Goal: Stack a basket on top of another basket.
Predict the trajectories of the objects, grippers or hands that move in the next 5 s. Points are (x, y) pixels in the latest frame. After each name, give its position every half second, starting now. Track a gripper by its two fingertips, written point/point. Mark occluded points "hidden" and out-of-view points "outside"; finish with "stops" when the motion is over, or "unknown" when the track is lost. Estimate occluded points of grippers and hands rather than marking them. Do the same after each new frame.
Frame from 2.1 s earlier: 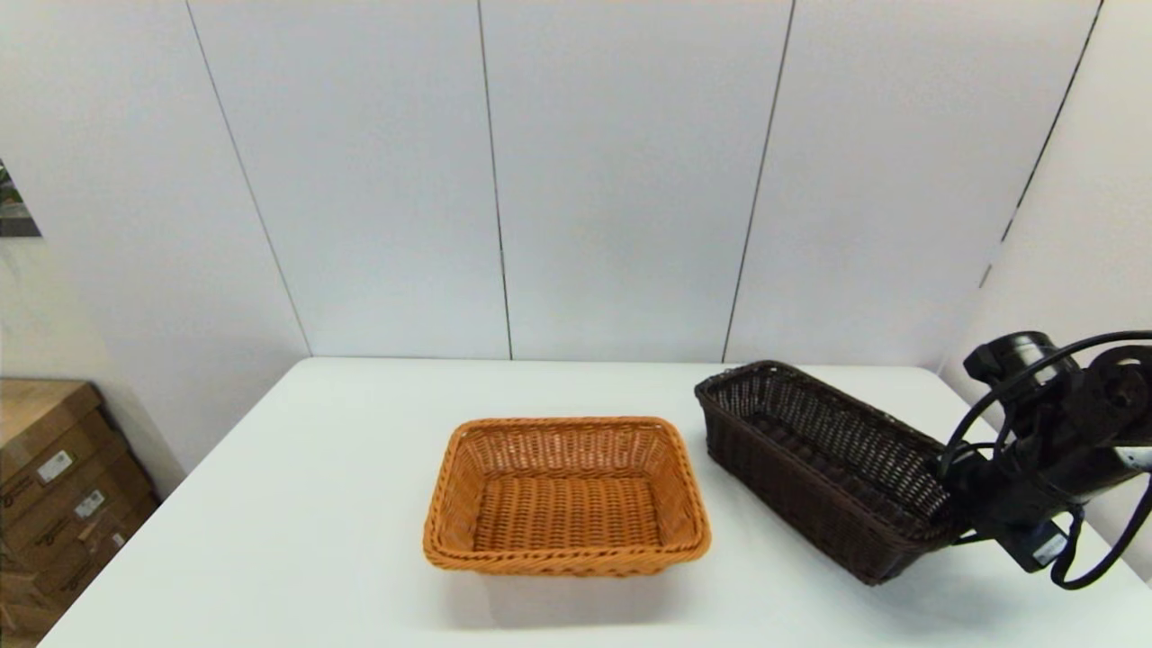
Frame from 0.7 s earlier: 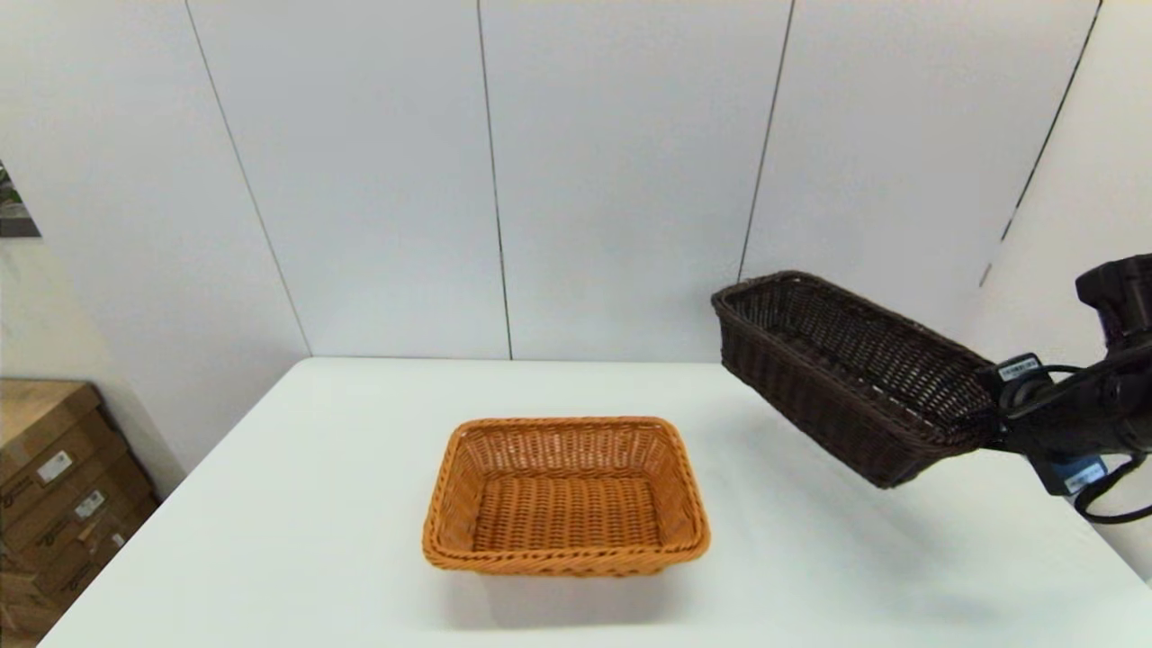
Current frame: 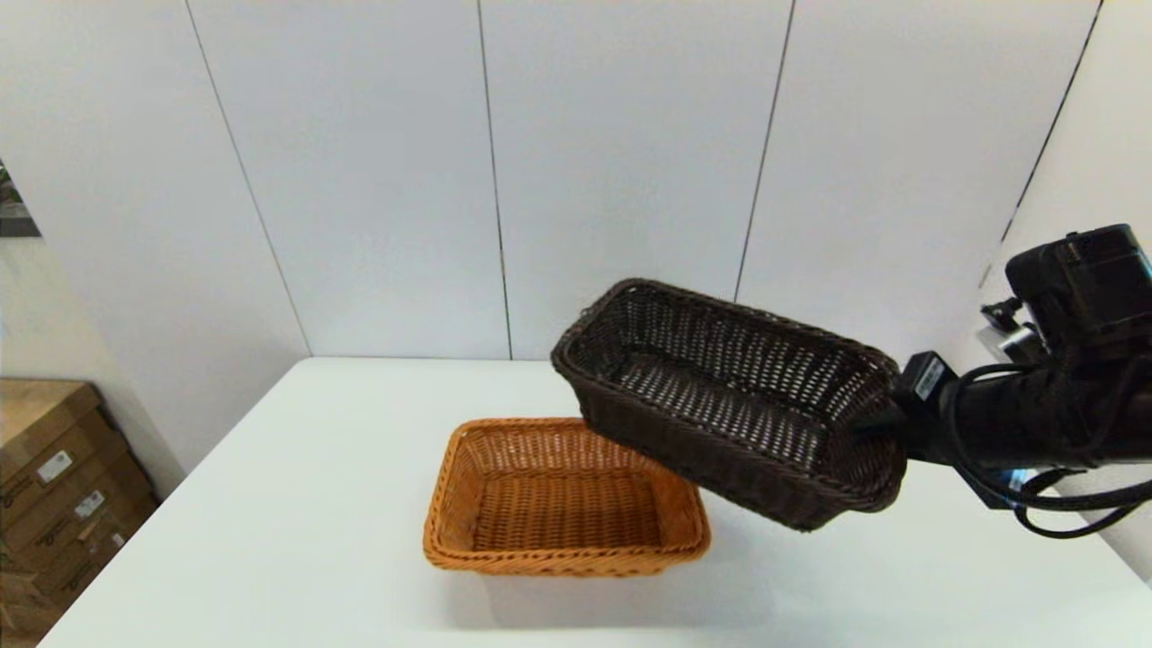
dark brown wicker basket: (727, 403) (639, 447) (610, 457) (584, 464) (566, 465) (556, 455) (546, 445) (540, 436) (535, 425) (532, 413) (535, 425)
robot's right gripper: (848, 432)/(856, 442) (778, 457)/(787, 465) (734, 453)/(744, 460) (705, 431)/(714, 438) (695, 423)/(704, 430) (683, 415)/(691, 422) (674, 415)/(682, 423) (668, 402)/(675, 410) (665, 398)/(673, 406) (662, 391)/(669, 399) (667, 405)/(674, 412)

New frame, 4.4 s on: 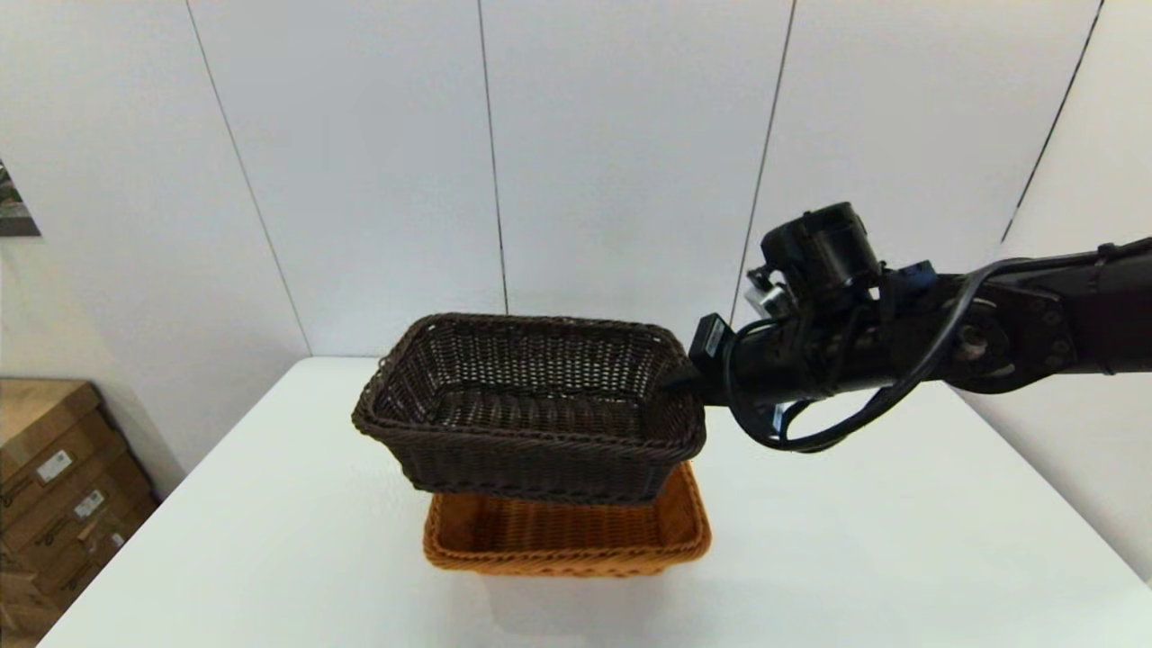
dark brown wicker basket: (531, 410) (534, 422) (538, 434) (538, 440) (538, 443) (540, 449) (556, 448) (559, 450) (560, 452) (552, 458) (549, 462)
robot's right gripper: (661, 388)/(668, 396) (665, 400)/(672, 407) (668, 409)/(675, 416) (665, 411)/(672, 418) (663, 418)/(670, 425) (662, 424)/(669, 431) (672, 424)/(679, 430) (683, 423)/(690, 429) (677, 427)/(683, 434) (669, 431)/(676, 438) (666, 440)/(673, 446)

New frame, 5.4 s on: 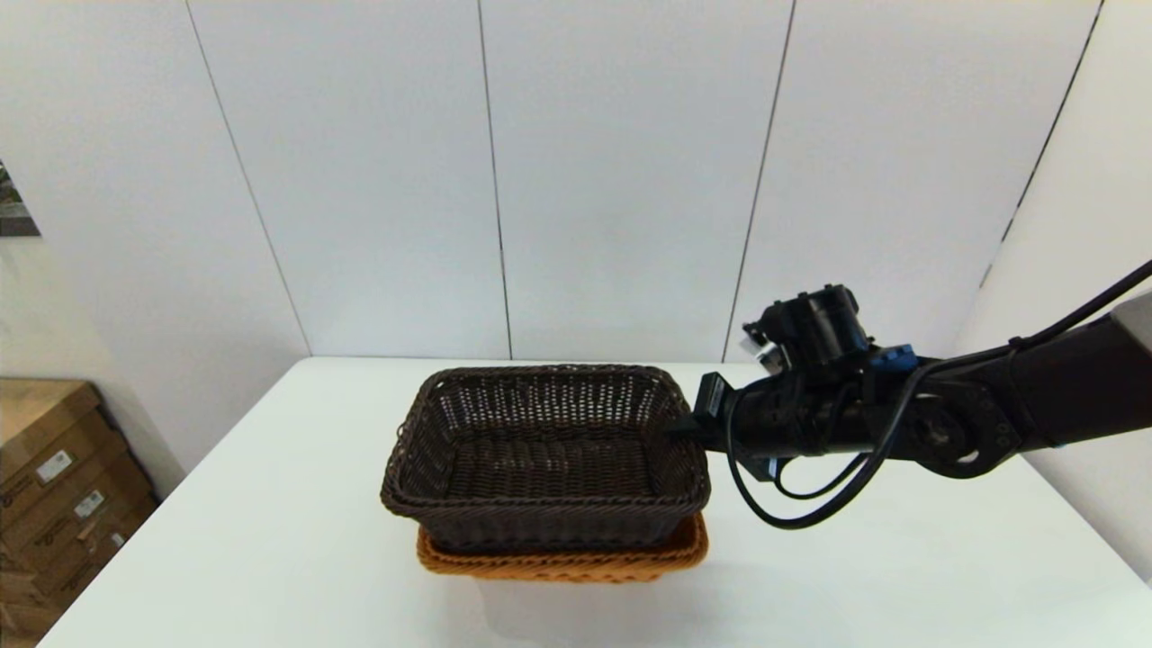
robot's right gripper: (664, 433)/(670, 439) (671, 433)/(677, 439) (673, 441)/(680, 448) (673, 447)/(680, 453) (673, 448)/(680, 454) (671, 444)/(677, 450) (671, 448)/(678, 454) (672, 450)/(679, 456) (673, 454)/(680, 459) (661, 445)/(691, 469) (656, 424)/(702, 461)

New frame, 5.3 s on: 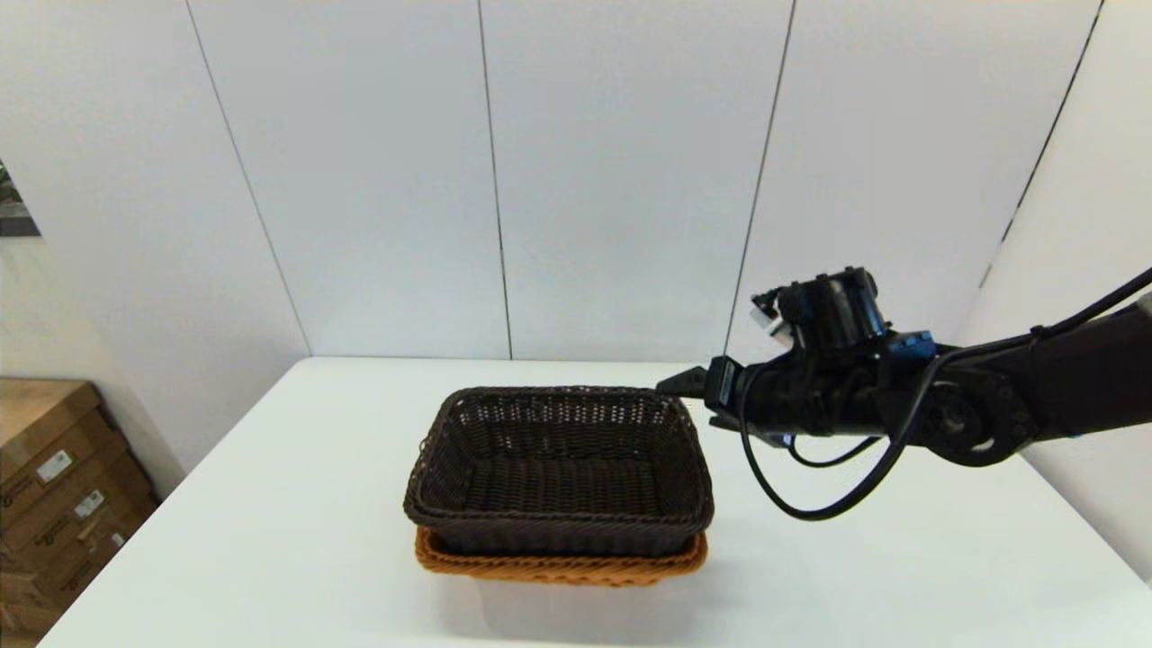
robot's right gripper: (659, 391)/(710, 421) (695, 329)/(758, 323) (766, 315)/(841, 293) (902, 364)/(988, 332) (1122, 459)/outside outside outside outside outside outside outside

